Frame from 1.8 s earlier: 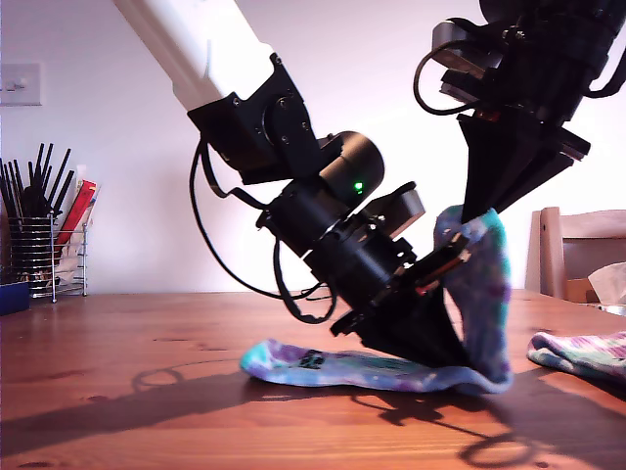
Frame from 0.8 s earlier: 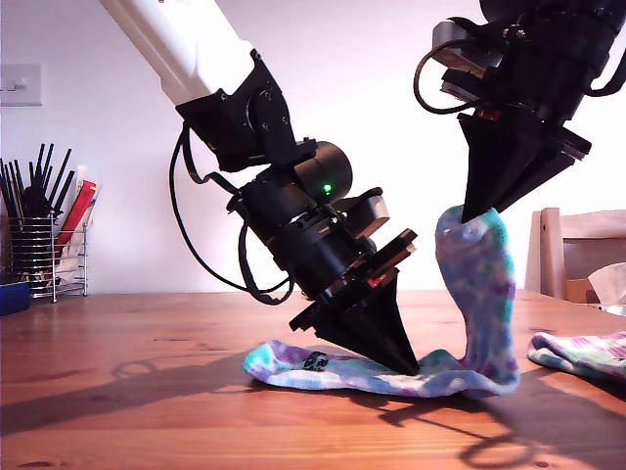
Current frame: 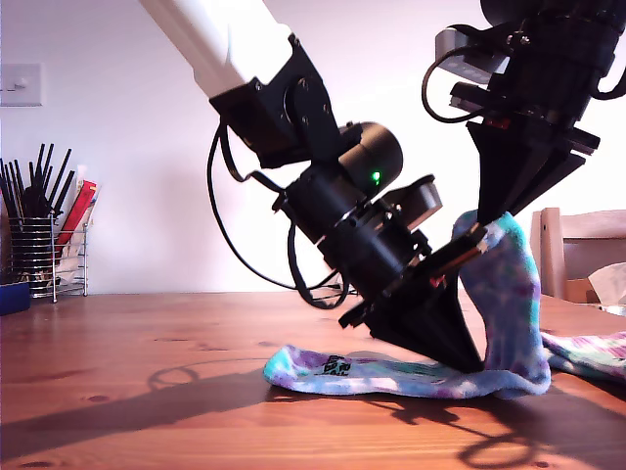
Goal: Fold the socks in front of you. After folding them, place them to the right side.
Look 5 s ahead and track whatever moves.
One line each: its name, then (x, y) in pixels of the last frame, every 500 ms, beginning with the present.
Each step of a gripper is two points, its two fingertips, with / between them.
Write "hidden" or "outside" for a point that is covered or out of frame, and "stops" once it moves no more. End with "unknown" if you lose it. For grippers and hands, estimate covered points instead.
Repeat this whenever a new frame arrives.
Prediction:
tie-dye sock with black lettering: (459, 339) (440, 335) (440, 336) (449, 336) (476, 339) (482, 331) (479, 325) (475, 325) (473, 324) (466, 318) (464, 313)
robot's left gripper: (479, 381)/(479, 381) (434, 348)/(434, 348) (400, 368)/(400, 368) (390, 378)/(390, 378) (447, 378)/(447, 378) (481, 371)/(482, 371) (438, 370)/(438, 370) (369, 355)/(369, 355) (343, 358)/(343, 358) (344, 376)/(344, 376) (374, 378)/(374, 378)
robot's right gripper: (484, 232)/(486, 232) (484, 232)/(486, 232) (484, 232)/(486, 232) (483, 232)/(485, 232) (487, 234)/(489, 234) (489, 216)/(491, 217) (489, 211)/(491, 212) (485, 210)/(487, 211) (479, 208)/(481, 209) (463, 201)/(465, 202) (391, 175)/(393, 176)

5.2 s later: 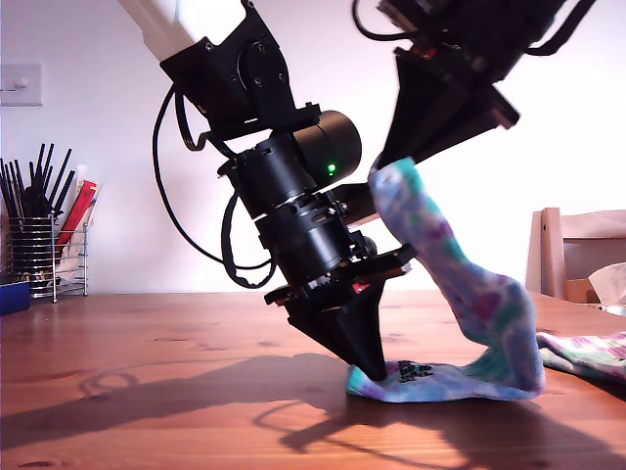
tie-dye sock with black lettering: (464, 311) (468, 335) (460, 335) (451, 342) (444, 336) (435, 352) (423, 365) (410, 367) (410, 367) (409, 368) (396, 367)
robot's left gripper: (388, 381)/(389, 381) (394, 382)/(394, 382) (381, 381)/(381, 381) (369, 334)/(369, 334) (320, 324)/(320, 324) (283, 316)/(283, 316) (271, 271)/(271, 271) (269, 240)/(269, 240) (311, 268)/(311, 268) (364, 354)/(364, 353) (352, 377)/(353, 377)
robot's right gripper: (379, 174)/(381, 175) (358, 232)/(360, 233) (354, 234)/(356, 235) (353, 235)/(355, 236) (353, 236)/(355, 237) (351, 274)/(353, 275) (322, 336)/(324, 336) (289, 314)/(308, 321) (376, 244)/(378, 245) (412, 255)/(413, 255) (412, 254)/(413, 255)

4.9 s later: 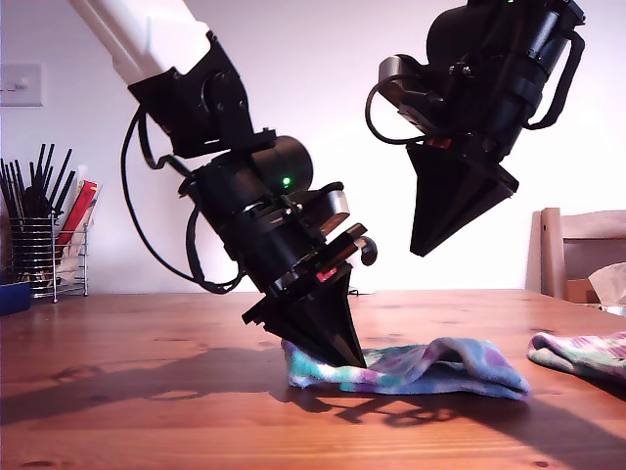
tie-dye sock with black lettering: (408, 369) (351, 361) (324, 359) (309, 360) (298, 359) (288, 357) (286, 357) (284, 356) (295, 360) (320, 353) (374, 329)
robot's left gripper: (356, 377)/(356, 376) (293, 370)/(293, 370) (275, 372)/(276, 372) (250, 374)/(250, 373) (240, 372)/(241, 372) (241, 372)/(241, 372) (252, 373)/(252, 373) (256, 374)/(256, 374) (260, 375)/(260, 375) (280, 366)/(280, 366) (312, 290)/(313, 290)
robot's right gripper: (414, 255)/(415, 256) (395, 294)/(396, 295) (368, 371)/(369, 371) (369, 374)/(370, 374) (338, 333)/(366, 341) (365, 346)/(398, 347) (346, 361)/(380, 370) (345, 364)/(355, 368) (376, 377)/(380, 378) (404, 355)/(407, 355) (457, 281)/(461, 281)

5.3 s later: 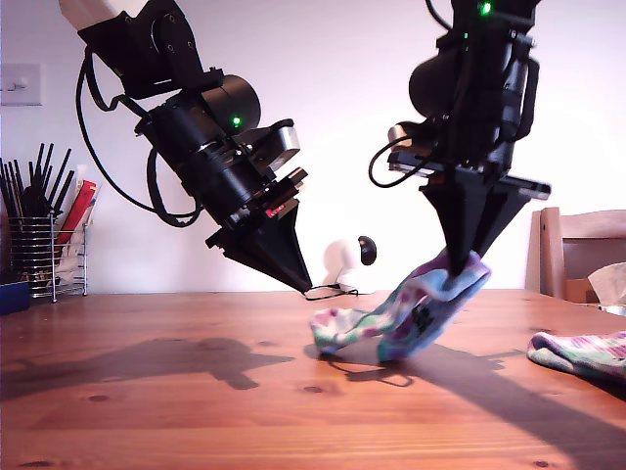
tie-dye sock with black lettering: (410, 313) (486, 286) (561, 259) (585, 236) (591, 234) (568, 244) (557, 282) (553, 268) (558, 271) (565, 298) (573, 318)
robot's left gripper: (324, 284)/(324, 284) (341, 276)/(341, 276) (340, 278)/(340, 278) (336, 283)/(336, 283) (335, 285)/(335, 285) (335, 284)/(335, 284) (335, 284)/(336, 284) (336, 283)/(336, 283) (337, 282)/(337, 282) (338, 281)/(338, 281) (343, 275)/(343, 275)
robot's right gripper: (484, 277)/(487, 277) (552, 246)/(556, 245) (562, 199)/(566, 198) (611, 162)/(616, 162) (575, 166)/(580, 167) (566, 200)/(570, 202) (554, 251)/(558, 253) (555, 218)/(559, 219) (560, 227)/(564, 228) (567, 283)/(571, 284) (605, 282)/(609, 284)

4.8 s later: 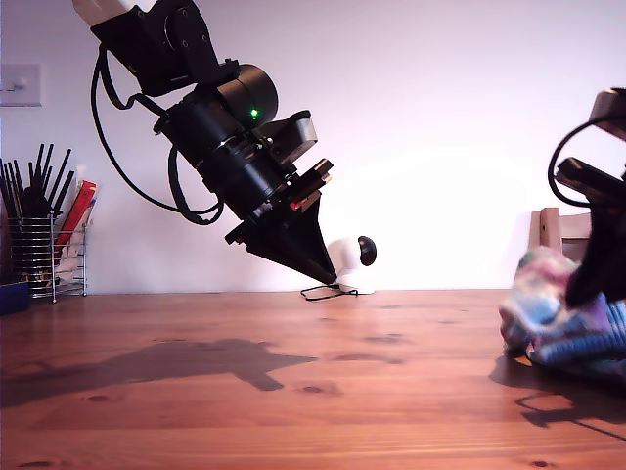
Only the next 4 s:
tie-dye sock with black lettering: (569, 314) (577, 322) (586, 331) stops
robot's left gripper: (339, 279)/(339, 279) (349, 272)/(349, 272) (348, 274)/(348, 274) (348, 274)/(348, 274) (351, 272)/(351, 272) (350, 259)/(350, 259) (346, 135)/(346, 135) (300, 129)/(300, 129) (258, 39)/(259, 39)
robot's right gripper: (581, 312)/(585, 314) outside outside outside outside (571, 193)/(572, 193) (499, 163)/(500, 163) (410, 120)/(411, 120) (413, 15)/(414, 16)

